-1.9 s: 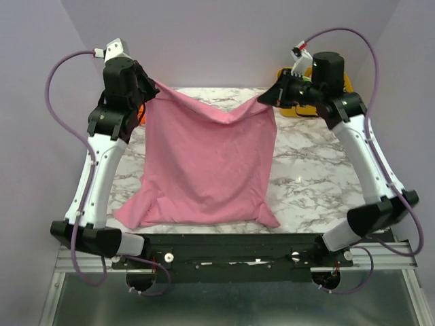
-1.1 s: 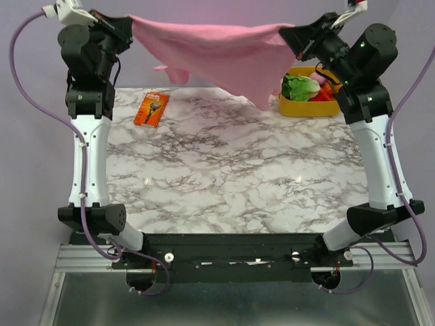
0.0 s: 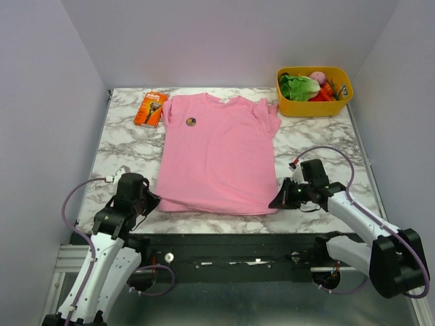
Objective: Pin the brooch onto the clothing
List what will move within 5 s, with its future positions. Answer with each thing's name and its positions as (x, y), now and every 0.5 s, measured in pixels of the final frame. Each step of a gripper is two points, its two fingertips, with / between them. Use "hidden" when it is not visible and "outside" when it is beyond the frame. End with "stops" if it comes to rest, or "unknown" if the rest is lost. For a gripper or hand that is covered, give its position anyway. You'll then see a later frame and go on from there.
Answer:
pink t-shirt: (219, 153) (221, 161) (223, 167) (223, 169) stops
round multicolored brooch: (191, 122) (189, 128) (190, 132) (190, 132) (190, 132) (190, 132) (190, 132) (190, 132) (189, 132) (188, 133) (186, 134)
robot's left gripper: (159, 198)/(159, 198) (163, 212)/(163, 212) (164, 217)/(167, 215) (157, 200)/(177, 188) (153, 141)/(169, 130) (155, 134)/(160, 130) (151, 129)/(157, 123) (155, 127)/(155, 127) (147, 130)/(147, 130) (144, 135)/(144, 135) (141, 142)/(141, 142)
robot's right gripper: (271, 205)/(271, 205) (276, 216)/(276, 216) (276, 223)/(282, 226) (271, 202)/(289, 208) (262, 183)/(281, 189) (258, 176)/(276, 181) (257, 179)/(275, 183) (256, 178)/(274, 182) (256, 177)/(274, 181) (255, 171)/(273, 175) (256, 166)/(273, 170)

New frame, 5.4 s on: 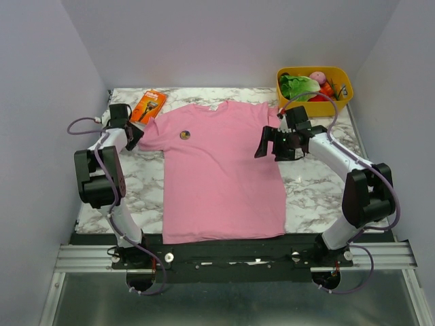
robot's left gripper: (134, 143)/(139, 137) (154, 139)/(161, 134) (183, 186)/(183, 186) (176, 201)/(176, 201) (208, 170)/(208, 170) (274, 196)/(274, 196) (277, 221)/(277, 221) (270, 230)/(270, 230) (284, 197)/(284, 197) (230, 147)/(234, 147) (217, 152)/(232, 153)
robot's right gripper: (256, 156)/(274, 159) (260, 136)/(278, 141) (262, 128)/(281, 135) (270, 128)/(288, 136) (272, 129)/(289, 137) (280, 129)/(297, 139) (281, 132)/(298, 141) (281, 133)/(298, 142) (280, 130)/(295, 139) (274, 124)/(274, 124) (275, 131)/(275, 131)

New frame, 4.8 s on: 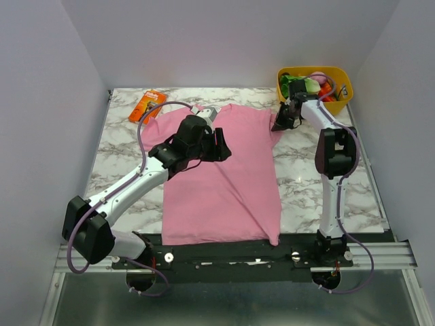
robot's left gripper: (219, 152)/(231, 153) (216, 152)/(233, 153) (215, 151)/(232, 153) (213, 151)/(230, 153) (212, 152)/(229, 155) (210, 152)/(228, 155) (210, 153)/(227, 156) (207, 152)/(225, 155) (205, 151)/(223, 154) (202, 170)/(212, 171) (197, 203)/(197, 203)
robot's right gripper: (273, 130)/(273, 130) (278, 127)/(278, 127) (271, 134)/(271, 134) (272, 140)/(273, 140) (277, 144)/(277, 144) (283, 148)/(283, 148) (295, 139)/(295, 139) (293, 147)/(293, 147) (294, 149)/(294, 149) (302, 148)/(302, 148) (272, 169)/(272, 169)

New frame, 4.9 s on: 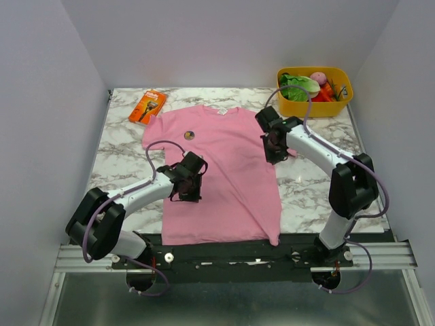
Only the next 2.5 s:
robot's left gripper: (198, 200)/(198, 200) (194, 208)/(194, 208) (188, 211)/(188, 211) (186, 172)/(204, 171) (167, 143)/(189, 142) (153, 142)/(175, 139)
robot's right gripper: (274, 162)/(274, 162) (270, 183)/(270, 183) (271, 188)/(271, 188) (269, 173)/(269, 173) (268, 140)/(286, 139) (276, 135)/(297, 131)

